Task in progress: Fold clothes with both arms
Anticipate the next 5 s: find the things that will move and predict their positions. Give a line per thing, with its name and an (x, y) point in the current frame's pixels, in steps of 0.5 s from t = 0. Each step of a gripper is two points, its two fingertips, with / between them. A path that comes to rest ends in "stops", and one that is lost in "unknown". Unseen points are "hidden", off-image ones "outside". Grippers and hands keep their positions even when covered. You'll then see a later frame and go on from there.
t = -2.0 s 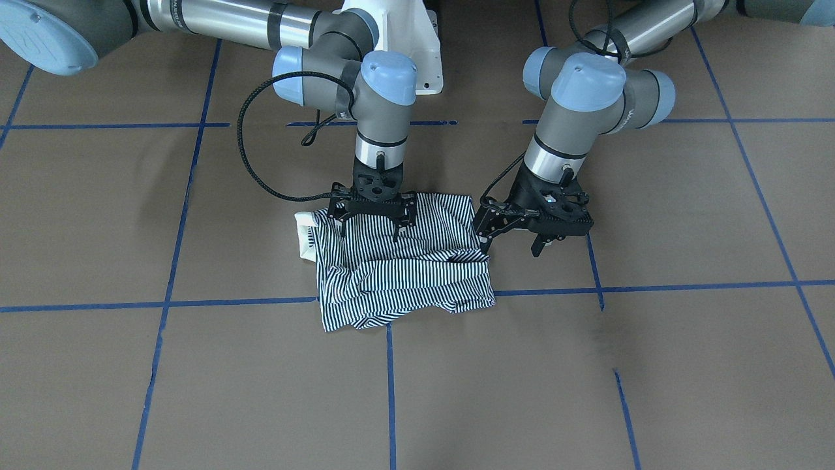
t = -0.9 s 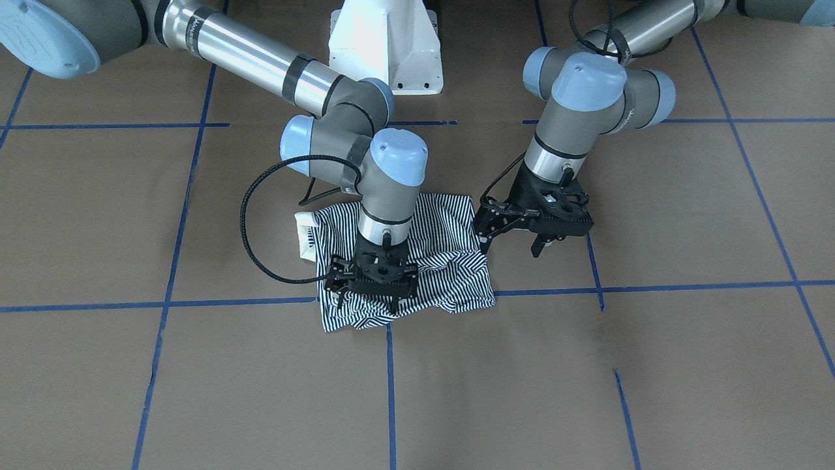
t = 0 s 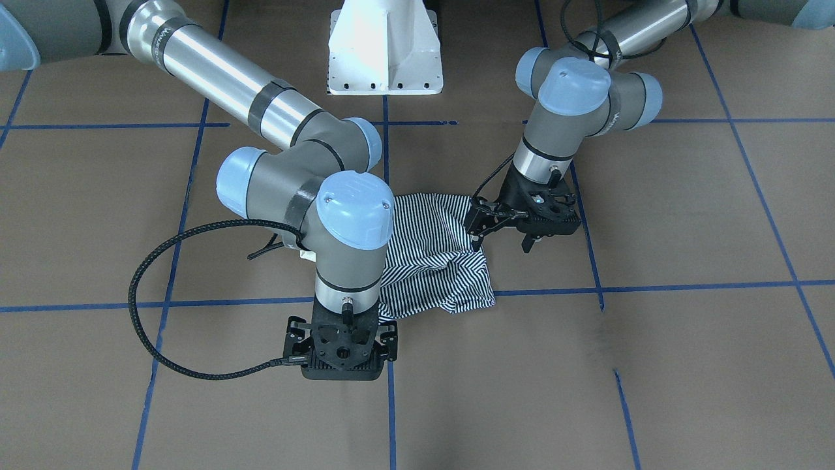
robot's left gripper: (513, 245)/(468, 244) (485, 227)/(441, 226) (482, 236)/(439, 238) (501, 287)/(457, 293) (563, 348)/(512, 352) (594, 355)/(541, 351) (601, 355)/(548, 350) (602, 354)/(549, 349) (603, 351)/(551, 346) (603, 351)/(551, 346) (604, 341)/(551, 336)
robot's right gripper: (373, 370)/(312, 370) (369, 359)/(308, 360) (364, 356)/(303, 358) (363, 357)/(302, 358) (365, 355)/(304, 356) (377, 289)/(319, 289) (356, 213)/(305, 215) (357, 218)/(309, 220) (352, 237)/(306, 238) stops

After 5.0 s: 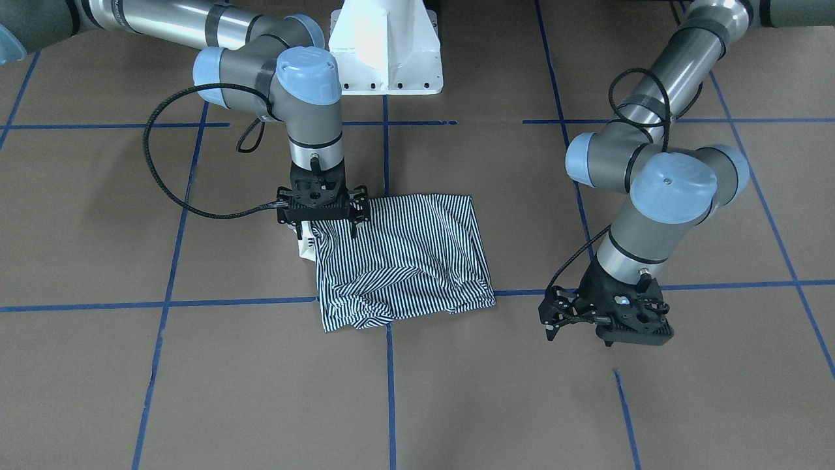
robot's left gripper: (604, 341)/(551, 336) (635, 302)/(582, 292) (800, 279)/(737, 261) outside/(821, 229) outside/(831, 196) outside/(829, 180) outside/(828, 184) outside/(830, 187) outside outside outside
robot's right gripper: (352, 236)/(303, 238) (301, 230)/(244, 237) (135, 247)/(66, 261) (11, 226)/outside outside outside outside outside outside outside outside

